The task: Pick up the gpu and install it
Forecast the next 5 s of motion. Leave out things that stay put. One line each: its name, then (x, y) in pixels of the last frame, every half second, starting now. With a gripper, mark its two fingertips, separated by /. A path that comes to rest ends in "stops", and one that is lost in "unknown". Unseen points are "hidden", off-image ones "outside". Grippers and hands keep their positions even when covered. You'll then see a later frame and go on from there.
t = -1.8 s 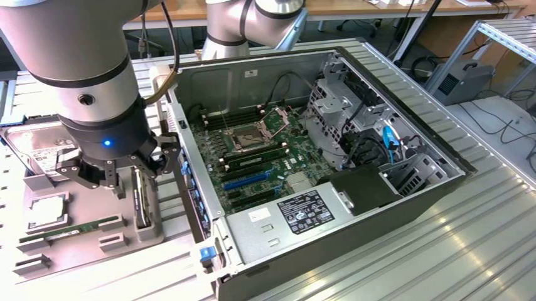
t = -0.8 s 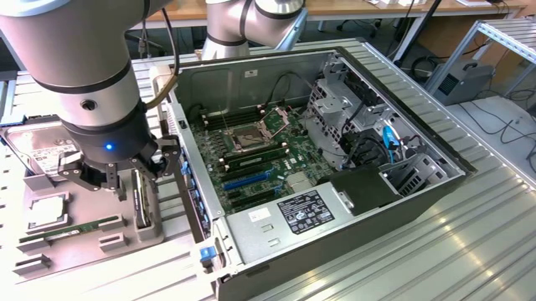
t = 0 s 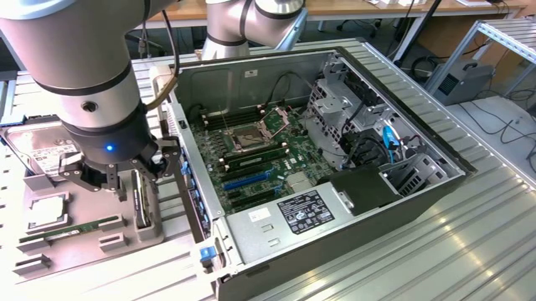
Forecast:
gripper: (155, 189)/(126, 196) (154, 187)/(126, 194) (153, 184)/(125, 190) (153, 183)/(125, 189) (153, 182)/(126, 187) (152, 179)/(125, 184) stops

